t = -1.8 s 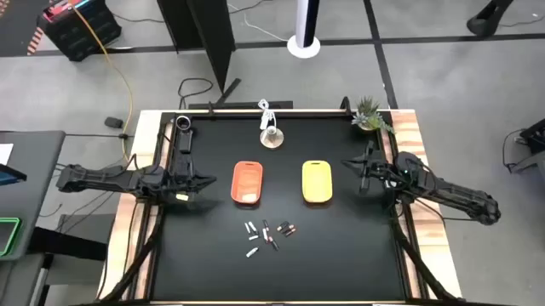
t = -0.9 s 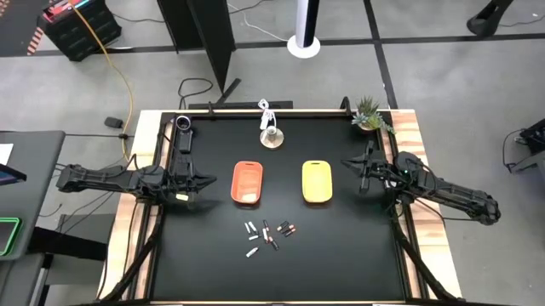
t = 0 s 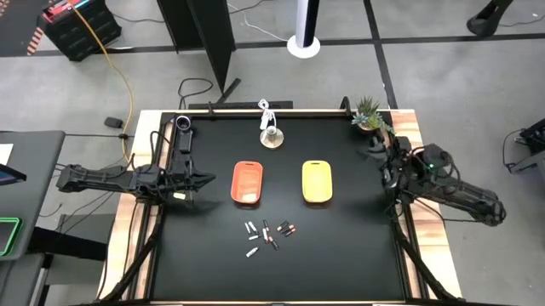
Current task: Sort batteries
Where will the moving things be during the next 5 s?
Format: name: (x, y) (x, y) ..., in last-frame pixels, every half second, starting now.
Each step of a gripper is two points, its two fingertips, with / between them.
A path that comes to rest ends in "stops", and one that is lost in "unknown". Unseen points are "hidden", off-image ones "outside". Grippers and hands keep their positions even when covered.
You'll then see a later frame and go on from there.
left gripper: (215, 175)/(215, 177) (216, 177)/(216, 178) (219, 184)/(219, 185) (219, 184)/(218, 188) stops
right gripper: (357, 150)/(357, 153) (313, 181)/(314, 183) (282, 213)/(285, 222) (280, 218)/(284, 226) (279, 223)/(284, 230) stops

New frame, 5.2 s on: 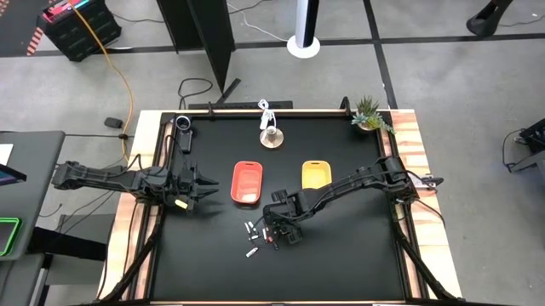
left gripper: (219, 183)/(218, 190) (219, 183)/(218, 190) (219, 182)/(218, 190) (219, 182)/(218, 190) (219, 181)/(218, 189) (219, 180)/(219, 188) (220, 181)/(220, 189) (227, 183)/(227, 191) (233, 188)/(232, 195) stops
right gripper: (281, 224)/(284, 229) (281, 224)/(284, 229) (283, 218)/(286, 223) (307, 187)/(308, 192) (319, 179)/(319, 184) (315, 178)/(315, 184) (315, 178)/(316, 185) (302, 206)/(304, 213) (291, 223)/(295, 230) (288, 227)/(292, 234) (287, 227)/(291, 234)

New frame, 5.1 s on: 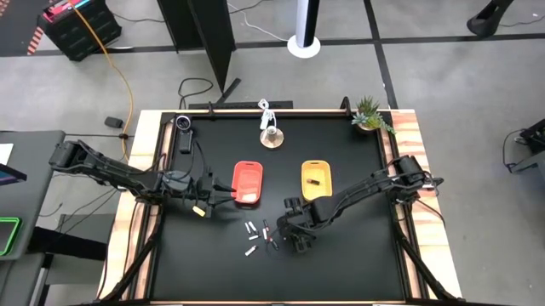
left gripper: (236, 190)/(235, 198) (236, 190)/(235, 198) (236, 190)/(235, 198) (236, 190)/(235, 198) (236, 190)/(235, 198) (236, 190)/(235, 198) (235, 189)/(234, 197) (235, 189)/(234, 196) (235, 203)/(234, 212) (241, 222)/(238, 229) (247, 235)/(244, 243)
right gripper: (287, 227)/(291, 234) (287, 226)/(291, 233) (287, 226)/(290, 233) (287, 225)/(290, 232) (286, 224)/(290, 231) (287, 223)/(289, 229) (286, 223)/(288, 228) (286, 223)/(288, 228) (286, 216)/(288, 221) (314, 184)/(315, 190) (319, 178)/(320, 183)

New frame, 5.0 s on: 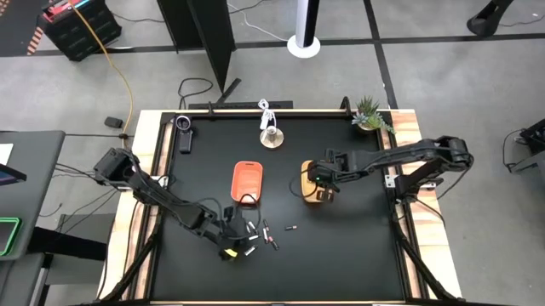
white battery: (251, 251) (251, 251) (251, 251) (253, 253) (254, 253) hidden hidden hidden (244, 179) (246, 181) (248, 181)
left gripper: (247, 235)/(244, 243) (249, 239)/(248, 247) (251, 243)/(252, 251) (251, 248)/(254, 255) (252, 250)/(253, 255) (247, 245)/(249, 250) (245, 224)/(246, 228) (245, 193)/(247, 198) (243, 178)/(245, 183) (242, 176)/(243, 182) (237, 177)/(238, 184)
right gripper: (319, 178)/(320, 183) (318, 177)/(319, 183) (317, 176)/(319, 184) (317, 176)/(318, 184) (317, 176)/(318, 184) (317, 176)/(318, 184) (315, 179)/(316, 187) (311, 185)/(312, 192) (302, 196)/(304, 209) (296, 204)/(297, 221) (292, 215)/(294, 229)

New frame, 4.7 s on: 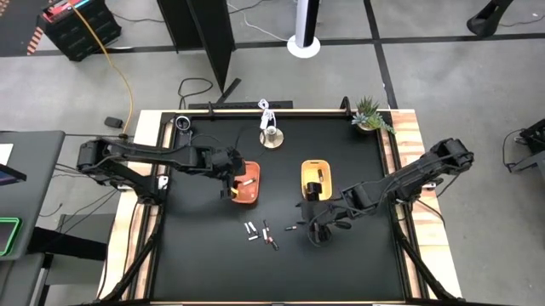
left gripper: (242, 175)/(243, 183) (233, 178)/(234, 186) (229, 193)/(229, 200) (230, 204)/(230, 211) (234, 215)/(233, 223) (243, 227)/(242, 233) (252, 231)/(250, 238) stops
right gripper: (295, 206)/(296, 223) (290, 221)/(293, 233) (288, 224)/(291, 233) (288, 225)/(291, 232) (288, 225)/(291, 232) (287, 225)/(290, 232) (286, 229)/(288, 236) (283, 228)/(286, 235) stops

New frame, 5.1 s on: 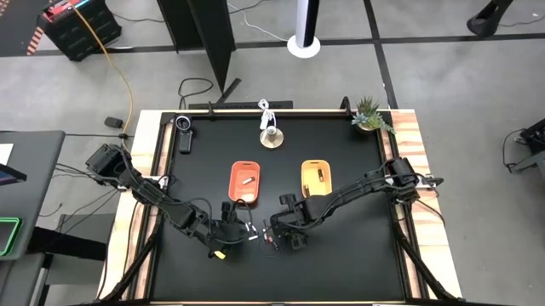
right gripper: (281, 227)/(284, 234) (278, 226)/(282, 233) (276, 235)/(279, 241) (276, 237)/(276, 243) (277, 240)/(273, 245) stops

